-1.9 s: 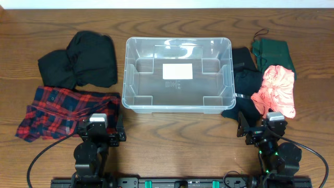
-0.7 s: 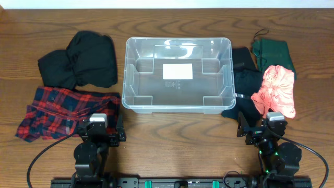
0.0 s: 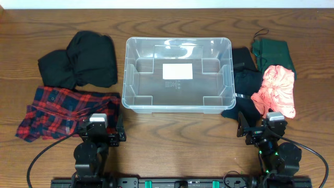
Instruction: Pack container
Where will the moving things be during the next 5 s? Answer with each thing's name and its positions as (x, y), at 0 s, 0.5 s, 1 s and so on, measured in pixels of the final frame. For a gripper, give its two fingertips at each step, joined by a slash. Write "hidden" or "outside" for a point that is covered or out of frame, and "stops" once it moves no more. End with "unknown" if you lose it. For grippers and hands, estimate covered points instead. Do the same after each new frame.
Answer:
pink garment: (275, 94) (275, 94) (275, 94) (275, 94) (275, 94) (275, 94) (272, 95) (262, 80) (213, 63) (195, 73) (198, 77)
right gripper: (241, 112)/(270, 109) (240, 112)/(269, 109) (237, 109)/(263, 103) (263, 88)/(278, 78) (294, 74)/(300, 62) (287, 82)/(297, 72) (276, 87)/(286, 77) (267, 72)/(269, 69) (218, 57)/(220, 53) (206, 62)/(209, 56) (240, 59)/(244, 50)

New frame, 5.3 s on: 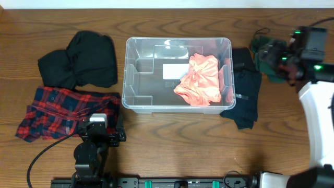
green garment with drawstring: (272, 58) (272, 58) (272, 58) (269, 62) (224, 59) (170, 61) (164, 72) (170, 81) stops
navy taped garment: (243, 99) (243, 99) (243, 99) (243, 99) (243, 102) (243, 103) stops
right gripper: (260, 57)/(264, 46) (278, 60)/(286, 48) (278, 62)/(284, 54) (275, 72)/(278, 68) (230, 64)/(232, 60) (176, 61)/(178, 57) (170, 67)/(174, 60) (191, 67)/(195, 56) (225, 70)/(231, 58) (253, 81)/(261, 69) (245, 86)/(254, 75)

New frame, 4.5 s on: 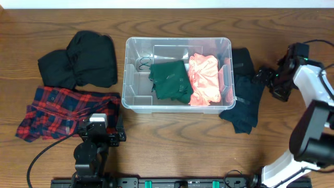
navy taped garment: (243, 103) (242, 105) (240, 108) (241, 99) (224, 76) (173, 64) (150, 71) (148, 77) stops
right gripper: (253, 81)/(261, 69) (245, 86)/(254, 75) (240, 93)/(247, 85) (241, 91)/(244, 88) (223, 73)/(225, 70) (176, 61)/(179, 57) (151, 64)/(154, 59) (161, 64)/(167, 55) (206, 57)/(211, 45) (241, 52)/(245, 42) (239, 60)/(243, 53)

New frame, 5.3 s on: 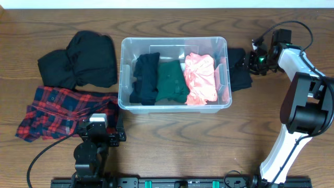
small black folded garment: (238, 69) (245, 62) (201, 62) (201, 70) (200, 78) (199, 82) stops
left gripper: (87, 116)/(120, 115) (87, 116)/(120, 115) (87, 116)/(120, 115) (87, 116)/(120, 115) (87, 116)/(120, 115) (87, 116)/(120, 115) (88, 116)/(121, 115) (83, 115)/(120, 114) (60, 85)/(98, 82) (41, 89)/(72, 99) (44, 102)/(58, 115)
right gripper: (237, 65)/(242, 59) (248, 58)/(250, 55) (206, 61)/(208, 57) (205, 63)/(207, 56) (205, 66)/(207, 55) (197, 77)/(198, 65) (215, 71)/(217, 57) (262, 63)/(270, 47) stops

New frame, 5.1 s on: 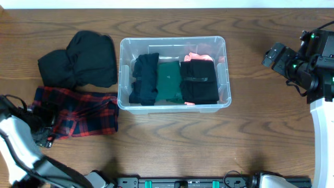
red plaid garment: (70, 113) (72, 112) (75, 110) (81, 94) (100, 66) (147, 61) (166, 60) (168, 61) (167, 64) (167, 66) (167, 69)
left gripper: (46, 104)/(56, 118) (50, 113)/(56, 122) (57, 115)/(59, 119) (63, 99)/(65, 102) (81, 71)/(84, 74) (132, 62)/(135, 66) (163, 59)/(167, 62) (167, 53)/(174, 63) (169, 50)/(176, 66) (178, 55)/(182, 69) (186, 60)/(189, 73)

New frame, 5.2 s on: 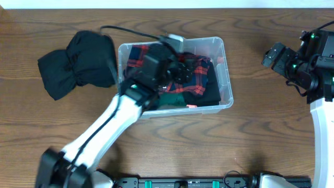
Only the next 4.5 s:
large black bundled garment: (79, 64) (79, 64) (79, 64) (79, 63) (80, 63) (80, 63) (68, 66) (88, 62) (155, 51) (192, 48)
left gripper: (190, 62)/(191, 74) (198, 71)/(195, 86) (116, 43)/(122, 61) (84, 46)/(91, 61) (71, 59)/(76, 69) (58, 72)/(60, 77) (46, 67)/(48, 71) (63, 62)/(65, 66) (130, 54)/(133, 59) (182, 39)/(184, 45)

